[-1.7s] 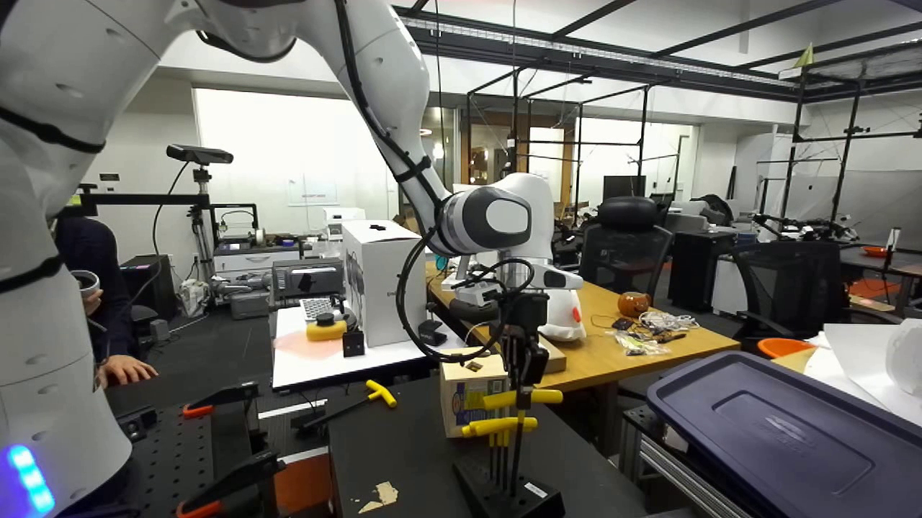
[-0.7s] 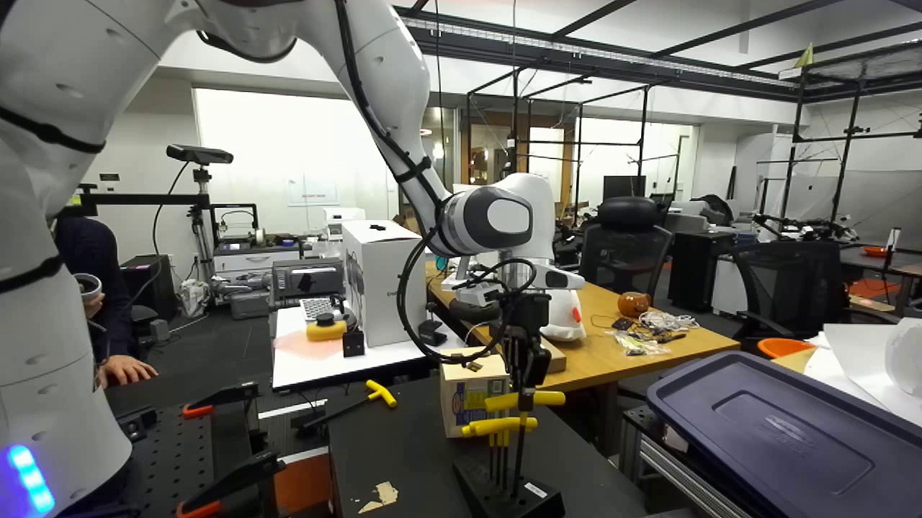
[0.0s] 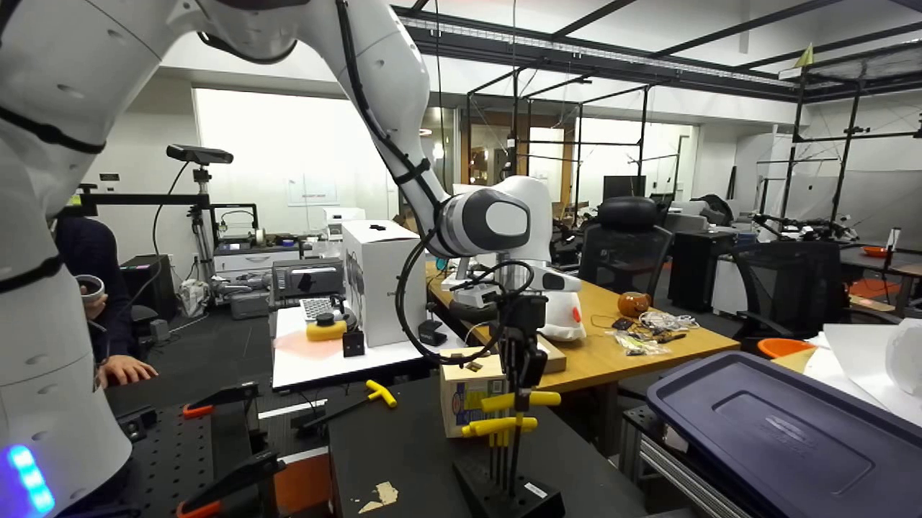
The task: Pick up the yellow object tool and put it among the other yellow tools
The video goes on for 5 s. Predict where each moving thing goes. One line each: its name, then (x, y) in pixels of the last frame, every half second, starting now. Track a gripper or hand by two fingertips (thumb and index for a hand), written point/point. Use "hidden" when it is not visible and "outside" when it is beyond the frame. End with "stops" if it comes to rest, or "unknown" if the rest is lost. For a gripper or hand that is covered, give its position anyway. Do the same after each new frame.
yellow T-handle hex key: (519, 423) (519, 423) (519, 423) (519, 423) (519, 424) (523, 429) (524, 432) (526, 434) (531, 442) (529, 444) (534, 455)
white cup: (88, 291) (88, 294) (90, 302) (91, 308) (86, 309) (81, 307) (82, 301) stops
human hand on the left: (107, 295)/(104, 305) (105, 298)/(102, 308) (107, 306)/(102, 316) (109, 312)/(103, 322) (103, 314)/(99, 324) (99, 313)/(94, 321) (99, 306)/(97, 317) (92, 298)/(91, 309) (90, 296)/(89, 307) (97, 301)/(94, 311) (98, 302)/(94, 312)
gripper: (523, 409)/(517, 405) (523, 409)/(517, 405) (523, 410)/(517, 405) (522, 410)/(517, 405) (523, 410)/(516, 406) (527, 415)/(521, 410) (528, 421)/(522, 416) (532, 420)/(526, 415) (534, 429)/(528, 425) (532, 430)/(526, 426) (532, 435)/(515, 422)

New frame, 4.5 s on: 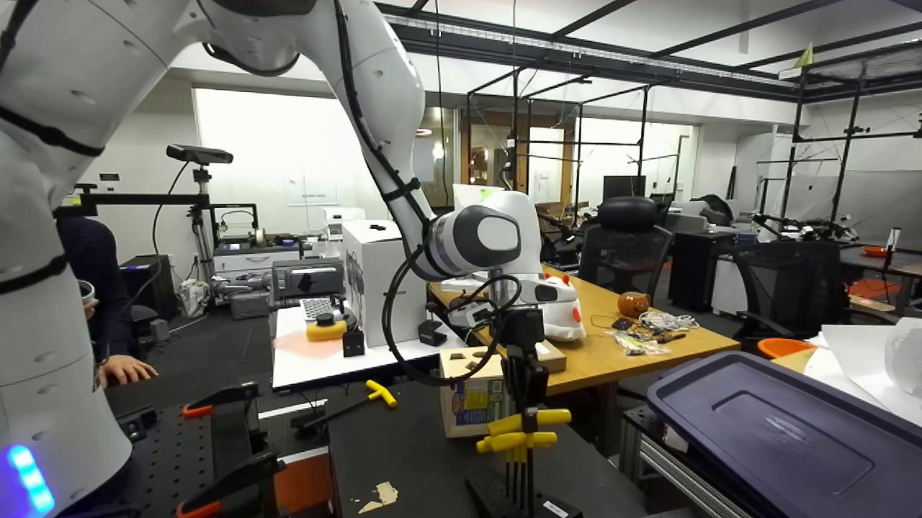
white cup: (79, 296) (81, 296) hidden hidden hidden hidden (78, 312) hidden (81, 315) hidden hidden
gripper: (532, 430)/(526, 426) (532, 435)/(515, 423) (532, 434)/(510, 419) (549, 430)/(529, 416) (557, 443)/(540, 429) (528, 457)/(514, 441) (559, 452)/(540, 441) (584, 453)/(565, 448) (567, 455)/(550, 448) (570, 454)/(552, 448) (613, 428)/(586, 425)

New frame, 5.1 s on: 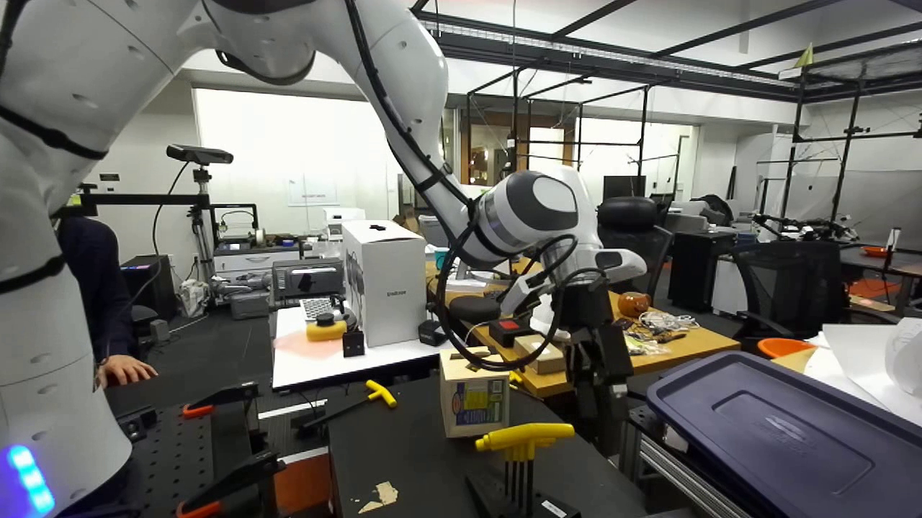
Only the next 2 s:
gripper: (620, 421)/(590, 418) (616, 360)/(574, 353) (612, 311)/(568, 307) (608, 275)/(567, 270) (604, 251)/(565, 242)

